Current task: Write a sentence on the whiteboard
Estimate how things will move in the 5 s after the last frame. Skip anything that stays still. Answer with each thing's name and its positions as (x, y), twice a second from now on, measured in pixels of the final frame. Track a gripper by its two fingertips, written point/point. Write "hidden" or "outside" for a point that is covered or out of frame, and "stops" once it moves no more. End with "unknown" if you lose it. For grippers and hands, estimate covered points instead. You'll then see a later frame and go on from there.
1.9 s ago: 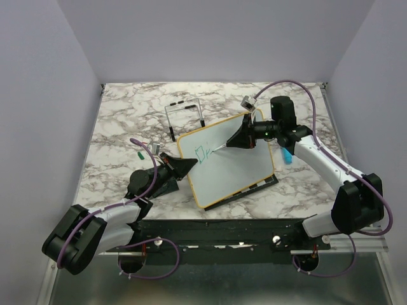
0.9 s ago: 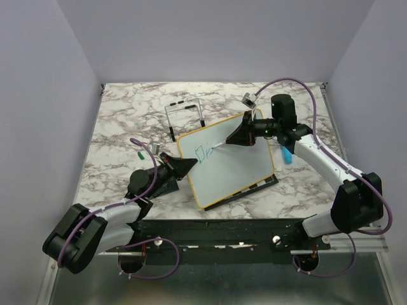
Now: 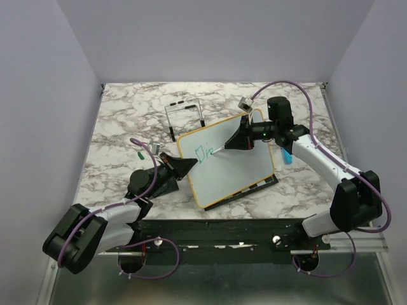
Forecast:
white marker with green ink: (226, 146) (228, 147) (232, 143) stops
robot's right gripper: (225, 145)/(226, 144) (227, 147)/(228, 145) (232, 142)/(232, 141) (235, 140)/(235, 139) (235, 141)/(236, 139) (235, 139)/(235, 138) (234, 139)/(235, 138) (232, 140)/(232, 139) (231, 143)/(231, 142) (232, 144)/(233, 143) (233, 140)/(233, 139)

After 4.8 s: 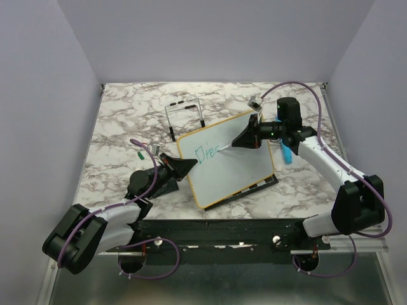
white marker with green ink: (233, 144) (233, 140) (235, 139) (237, 138) (237, 140) (237, 143) (238, 141) (239, 138) (239, 144) (241, 137) (244, 136)
robot's right gripper: (233, 143)/(233, 142) (233, 139)/(233, 138) (234, 144)/(234, 143) (238, 139)/(238, 137) (236, 137)/(237, 136) (237, 144)/(237, 143) (237, 139)/(237, 137) (239, 138)/(240, 137) (239, 143)/(240, 142) (241, 135)/(241, 134) (242, 140)/(243, 139)

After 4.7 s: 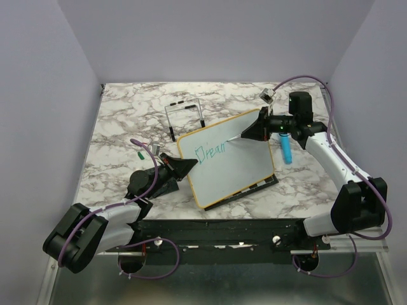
white marker with green ink: (242, 135) (245, 136) (248, 138) (251, 136) (249, 134) (247, 134) (245, 136) (246, 139) (247, 141) (247, 142) (252, 136)
robot's right gripper: (242, 134)/(243, 133) (243, 143)/(243, 142) (249, 136)/(250, 135) (251, 135)/(251, 134) (249, 133)/(250, 132) (247, 134)/(248, 133) (245, 135)/(245, 134) (246, 138)/(246, 137) (248, 140)/(248, 139) (245, 142)/(246, 141) (247, 132)/(248, 131)

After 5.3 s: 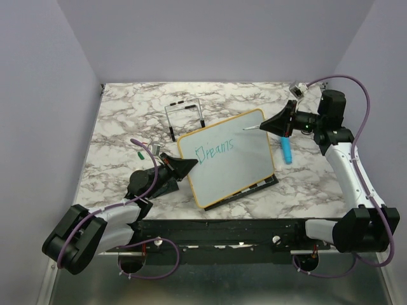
white marker with green ink: (261, 126) (265, 132) (265, 132) (259, 133) (252, 135) (252, 133) (252, 133) (254, 140) (255, 134) (256, 133) (257, 139)
robot's right gripper: (261, 125)/(262, 124) (265, 130)/(266, 129) (265, 130)/(265, 129) (260, 133)/(261, 132) (252, 135)/(252, 133) (252, 133)/(253, 132) (252, 133)/(253, 132) (254, 140)/(255, 139) (256, 133)/(256, 132) (256, 134)/(257, 133) (258, 138)/(258, 137)

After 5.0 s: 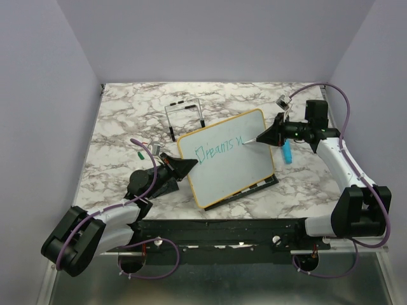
white marker with green ink: (257, 139) (258, 128) (263, 133) (261, 135) (260, 134) (261, 131) (263, 133) (262, 134) (261, 133) (265, 130) (266, 129)
robot's right gripper: (258, 138)/(258, 137) (258, 128)/(259, 127) (263, 132)/(263, 131) (261, 135)/(262, 134) (260, 133)/(261, 133) (261, 130)/(262, 129) (264, 132)/(265, 131) (263, 137)/(263, 136) (261, 132)/(262, 131) (266, 129)/(267, 128) (266, 128)/(267, 128)

